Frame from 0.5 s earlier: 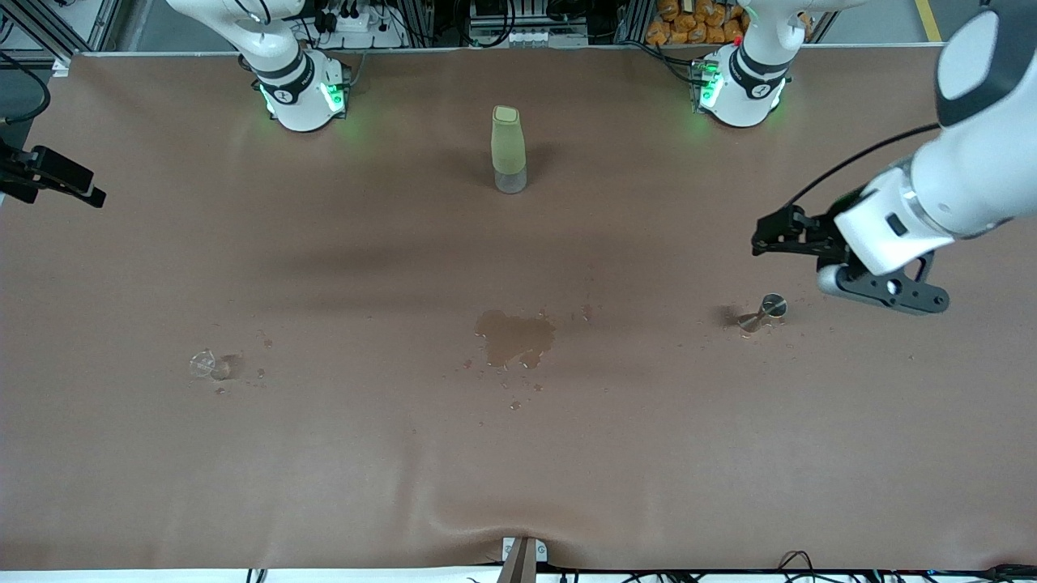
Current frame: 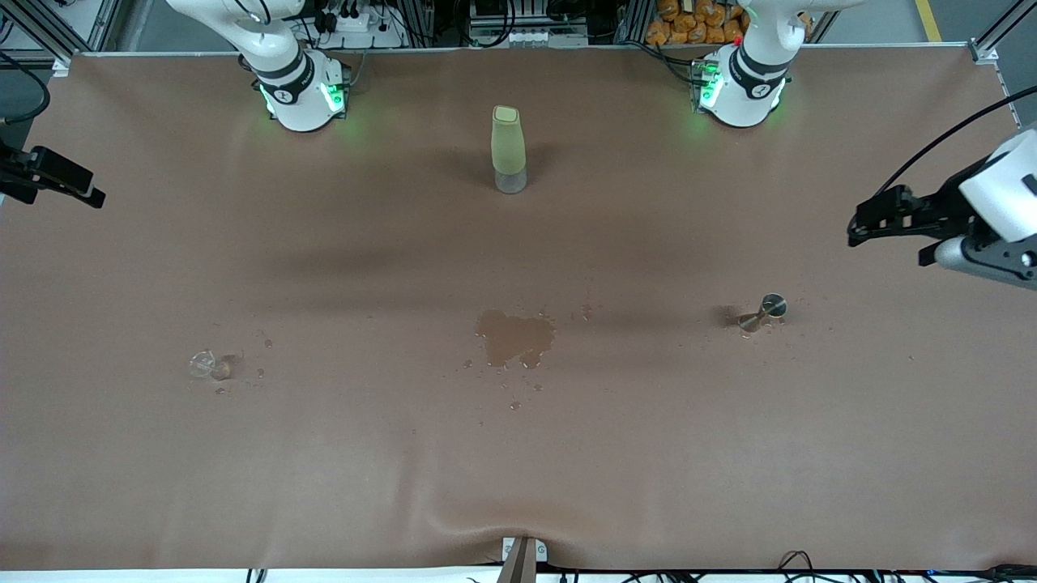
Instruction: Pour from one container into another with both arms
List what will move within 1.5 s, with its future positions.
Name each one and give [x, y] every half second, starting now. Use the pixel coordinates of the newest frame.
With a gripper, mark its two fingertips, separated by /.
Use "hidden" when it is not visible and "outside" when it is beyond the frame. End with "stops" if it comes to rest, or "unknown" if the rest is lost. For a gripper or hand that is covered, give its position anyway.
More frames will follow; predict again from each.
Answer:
robot's left gripper: [852, 241]/[916, 259] [862, 215]/[928, 223] [867, 189]/[933, 190] [870, 179]/[936, 177]

